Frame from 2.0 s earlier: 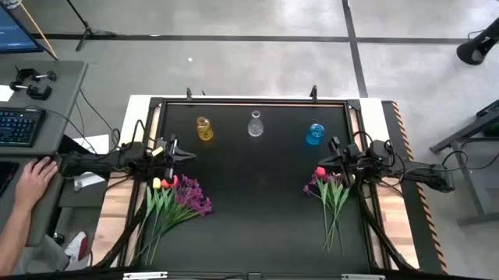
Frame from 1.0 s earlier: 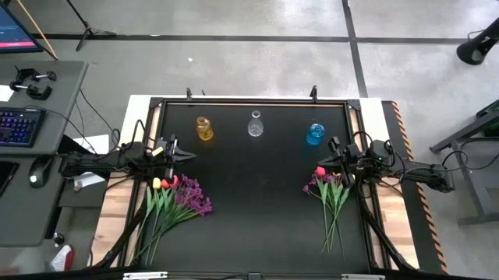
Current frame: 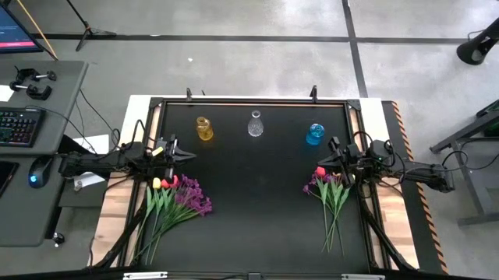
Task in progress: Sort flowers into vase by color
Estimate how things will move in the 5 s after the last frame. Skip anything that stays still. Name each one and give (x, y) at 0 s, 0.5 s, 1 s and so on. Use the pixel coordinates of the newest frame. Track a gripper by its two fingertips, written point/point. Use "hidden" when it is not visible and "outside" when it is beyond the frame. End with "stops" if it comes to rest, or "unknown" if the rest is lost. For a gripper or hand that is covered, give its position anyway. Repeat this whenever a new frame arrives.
left gripper: (196, 156)/(196, 157) (196, 155)/(196, 156) (195, 153)/(195, 154) (202, 152)/(202, 156) (213, 173)/(211, 181) (187, 204)/(184, 214) (165, 225)/(172, 234) (158, 230)/(167, 237) (157, 232)/(165, 238) (157, 229)/(164, 234) (155, 227)/(163, 232)

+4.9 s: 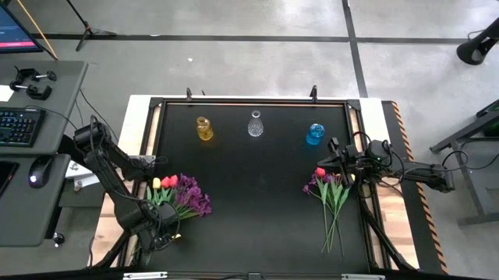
purple flower sprig: (176, 209) (176, 209) (176, 210) (191, 203) (194, 166) (190, 135) (239, 129) (226, 99) (194, 91) (185, 91) (192, 91)
left gripper: (155, 226)/(163, 232) (157, 228)/(163, 232) (159, 230)/(161, 232) (164, 221)/(166, 222) (180, 186)/(182, 188) (187, 154)/(189, 156) (226, 137)/(227, 139) (225, 106)/(225, 108) (203, 101)/(204, 103) (195, 105)/(195, 106) (196, 109)/(197, 110)

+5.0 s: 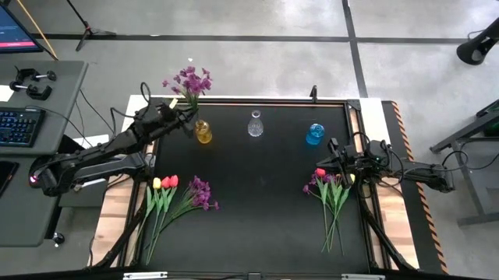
purple flower sprig: (192, 91) (197, 95) (201, 99) stops
purple flower sprig: (189, 204) (189, 204) (189, 204) (189, 204) (189, 204) (189, 204) (189, 204) (189, 204) (189, 204) (190, 204) (204, 196)
left gripper: (196, 109)/(197, 110) (194, 109)/(197, 114) (192, 109)/(196, 117) (192, 124)/(193, 136) (193, 161)/(187, 178) (189, 182)/(183, 199) (181, 193)/(182, 208) (174, 204)/(181, 216) (172, 209)/(180, 219) (174, 212)/(178, 217) (186, 205)/(187, 206)

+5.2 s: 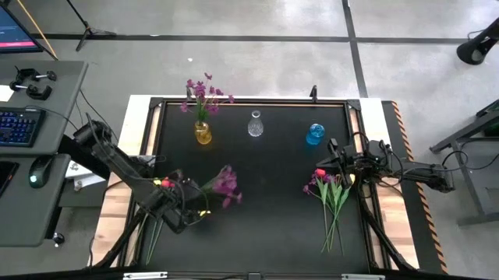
purple flower sprig: (213, 191) (193, 165) (186, 145) (185, 128) (174, 116) (177, 110) (184, 107) (191, 106) (191, 108) (189, 114) (187, 117)
left gripper: (192, 199)/(193, 201) (179, 171)/(180, 173) (178, 149)/(179, 150) (186, 136)/(187, 137) (181, 124)/(181, 125) (183, 117)/(184, 119) (188, 115)/(188, 116) (193, 114)/(193, 115) (193, 115)/(194, 118) (186, 115)/(190, 125) (174, 109)/(184, 127)

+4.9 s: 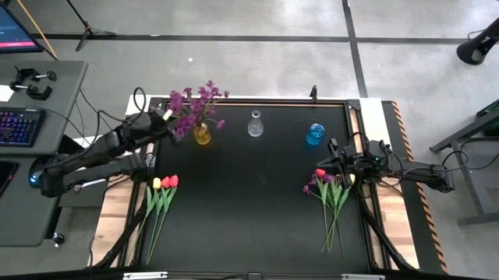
left gripper: (176, 110)/(185, 127) (167, 106)/(179, 126) (162, 98)/(174, 117) (175, 113)/(182, 132) (195, 150)/(197, 169) (215, 190)/(213, 207) (223, 198)/(220, 214) (224, 194)/(222, 211) (225, 188)/(224, 205) stops
right gripper: (317, 163)/(317, 165) (317, 163)/(317, 165) (317, 163)/(317, 165) (317, 163)/(317, 165) (317, 163)/(317, 165) (317, 163)/(317, 165) (317, 163)/(317, 165) (316, 167)/(316, 169) (303, 182)/(305, 186) (305, 188)/(311, 194) (314, 191)/(323, 195)

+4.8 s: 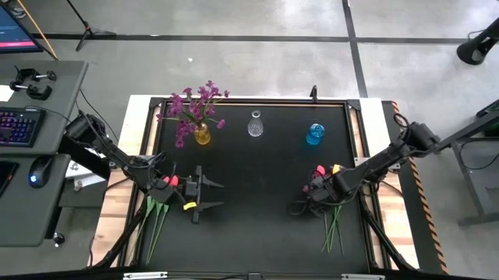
red tulip: (324, 201) (322, 199) (321, 198) (321, 198) (321, 198) (309, 195) (298, 176) (293, 153) (280, 103) (259, 83) (261, 79)
yellow tulip: (337, 205) (336, 203) (335, 201) (335, 201) (335, 201) (330, 194) (326, 189) stops
yellow tulip: (341, 205) (340, 203) (338, 201) (338, 201) (338, 201) (333, 194) (330, 189) stops
purple flower sprig: (324, 191) (324, 190) (323, 188) (323, 188) (323, 188) (319, 186) stops
right gripper: (313, 191)/(323, 195) (315, 191)/(324, 194) (316, 191)/(324, 194) (318, 192)/(323, 194) (320, 193)/(322, 194) (309, 193)/(310, 195) (301, 182)/(302, 184) (295, 163)/(296, 164) (271, 115)/(272, 117) (255, 93)/(255, 94) (257, 87)/(257, 89)

